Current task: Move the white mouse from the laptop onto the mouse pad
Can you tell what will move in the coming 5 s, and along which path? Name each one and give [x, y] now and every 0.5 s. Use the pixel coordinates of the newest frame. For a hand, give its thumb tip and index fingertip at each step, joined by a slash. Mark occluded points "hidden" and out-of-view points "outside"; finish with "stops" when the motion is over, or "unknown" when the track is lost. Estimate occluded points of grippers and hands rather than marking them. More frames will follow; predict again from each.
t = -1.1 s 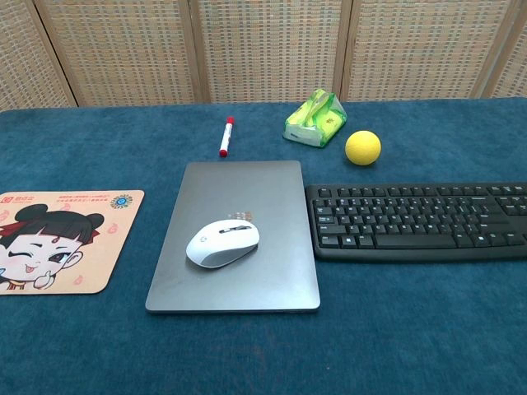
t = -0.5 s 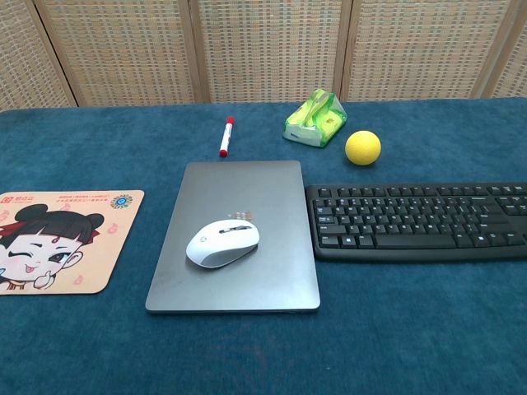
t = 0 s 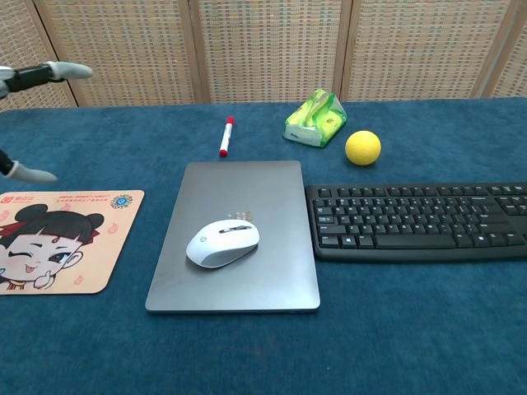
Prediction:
white computer mouse: [222, 244] [222, 244] [223, 244] [230, 248] [240, 258] [247, 260] [247, 260] [247, 260] [247, 260] [241, 253] [159, 216]
silver five-fingered robot hand: [55, 179]/[91, 72] [146, 186]/[189, 96] [184, 218]/[235, 137] [201, 240]/[261, 160] [216, 261]/[291, 180] [219, 263]/[308, 190] [203, 263]/[310, 227] [200, 271]/[293, 260] [214, 279]/[295, 274] [217, 275]/[271, 266] [137, 239]/[188, 227]

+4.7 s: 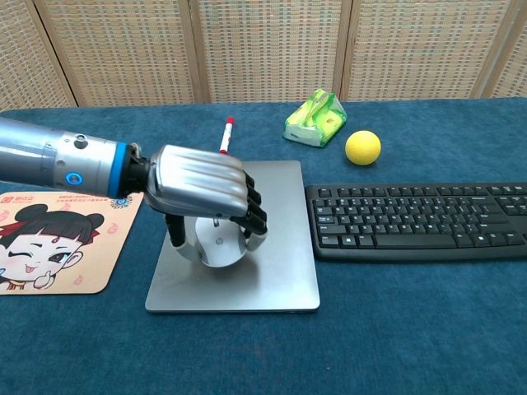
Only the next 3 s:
white computer mouse: [220, 237] [105, 198] [55, 220] [31, 230] [29, 235] stops
silver five-fingered robot hand: [198, 260]/[250, 249] [85, 221]/[134, 207] [33, 240]/[85, 227] [6, 248]/[60, 236] [1, 240]/[82, 215] [0, 152]/[75, 103] outside

